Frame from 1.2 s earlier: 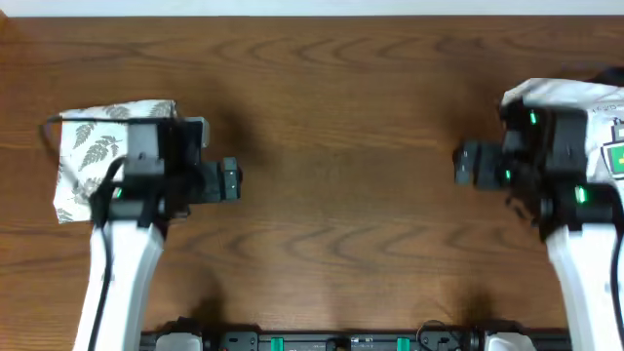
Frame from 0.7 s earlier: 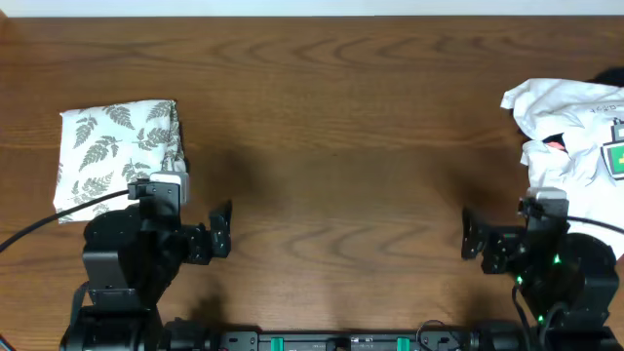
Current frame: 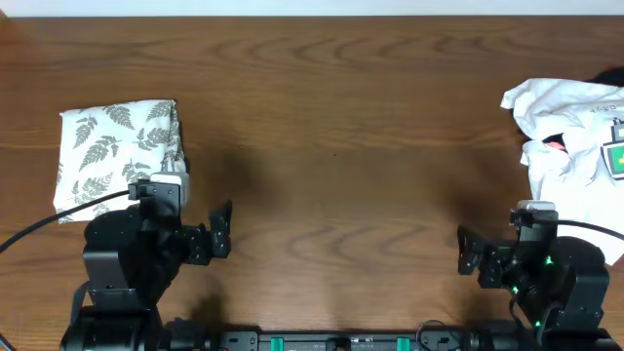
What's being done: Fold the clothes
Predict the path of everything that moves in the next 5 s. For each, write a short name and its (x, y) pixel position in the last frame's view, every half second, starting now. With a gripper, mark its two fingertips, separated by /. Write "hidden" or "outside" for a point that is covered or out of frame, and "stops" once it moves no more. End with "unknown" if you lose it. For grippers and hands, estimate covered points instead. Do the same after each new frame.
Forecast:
robot's left gripper: (172, 197)/(228, 205) (172, 197)/(228, 205) (172, 197)/(228, 205) (173, 197)/(228, 205) (173, 197)/(228, 205) (173, 197)/(228, 205) (173, 197)/(228, 205) (173, 220)/(228, 228) (180, 201)/(232, 209) (164, 194)/(218, 196) (169, 200)/(221, 201)
robot's right gripper: (460, 228)/(514, 229) (465, 242)/(521, 244) (460, 220)/(515, 219) (448, 195)/(500, 191) stops

